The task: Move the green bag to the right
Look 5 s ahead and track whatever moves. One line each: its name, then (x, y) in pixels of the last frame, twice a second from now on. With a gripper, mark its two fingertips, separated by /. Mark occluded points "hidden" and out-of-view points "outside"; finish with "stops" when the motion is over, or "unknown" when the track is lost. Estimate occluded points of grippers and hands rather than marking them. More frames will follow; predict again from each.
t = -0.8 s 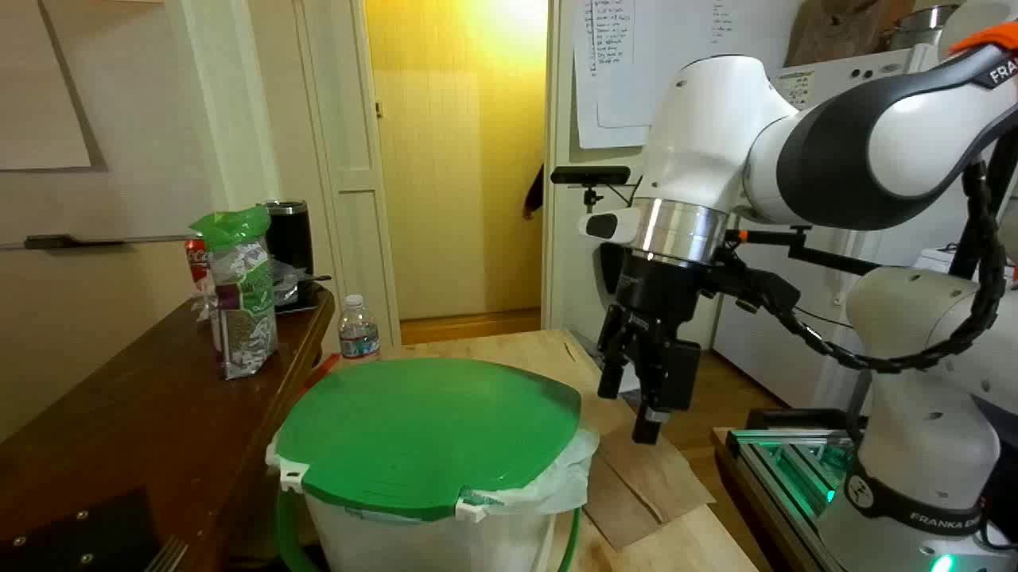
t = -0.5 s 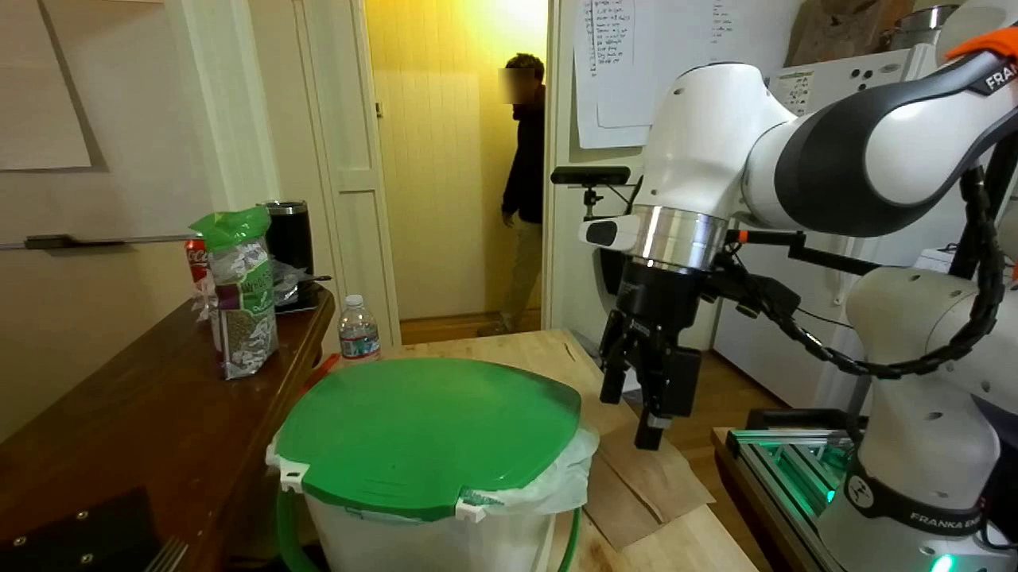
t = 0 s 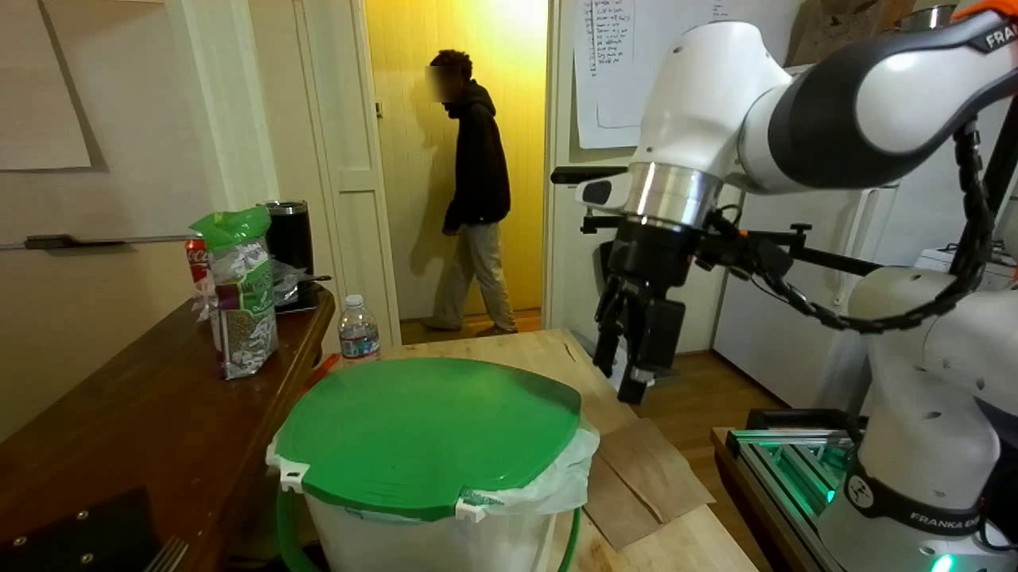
gripper: (601, 370)/(627, 405) (580, 266)/(576, 273) (429, 176)/(393, 167) (331, 162)/(279, 152) (331, 148)/(277, 134) (278, 142)/(200, 103) (267, 199)/(183, 165) (265, 219)/(181, 188) (258, 235)/(177, 206) (248, 267)/(194, 251) (234, 270)/(224, 267)

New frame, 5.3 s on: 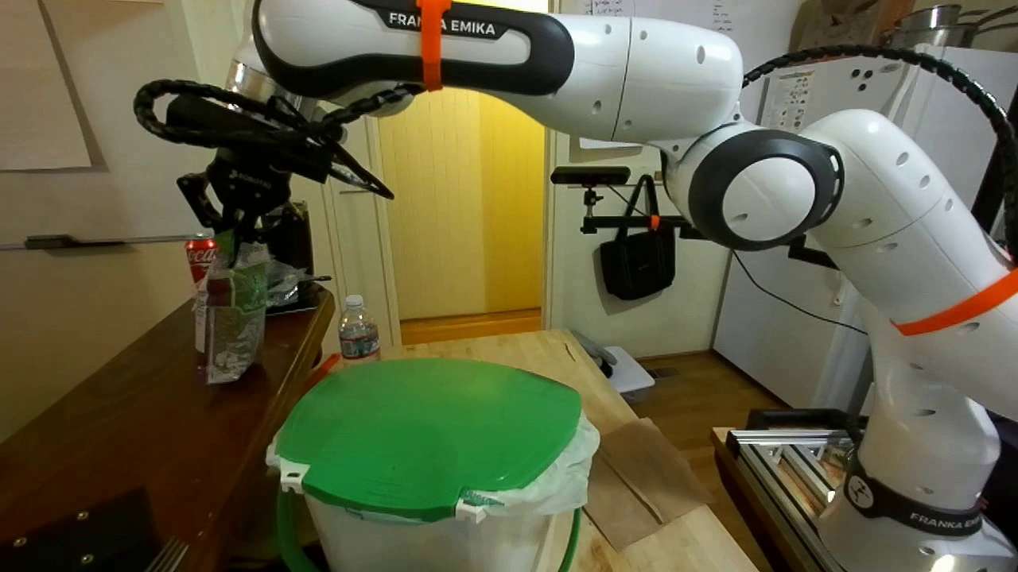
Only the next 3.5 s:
green and silver snack bag: (232, 304) (241, 257) (302, 245) (382, 266) (432, 285) (534, 322) stops
gripper: (231, 264)/(229, 264) (237, 202)/(235, 201) (299, 198)/(296, 197) (383, 225)/(381, 225) (429, 252)/(427, 252) (531, 297)/(530, 297) (540, 301)/(538, 301) (534, 296)/(505, 293)

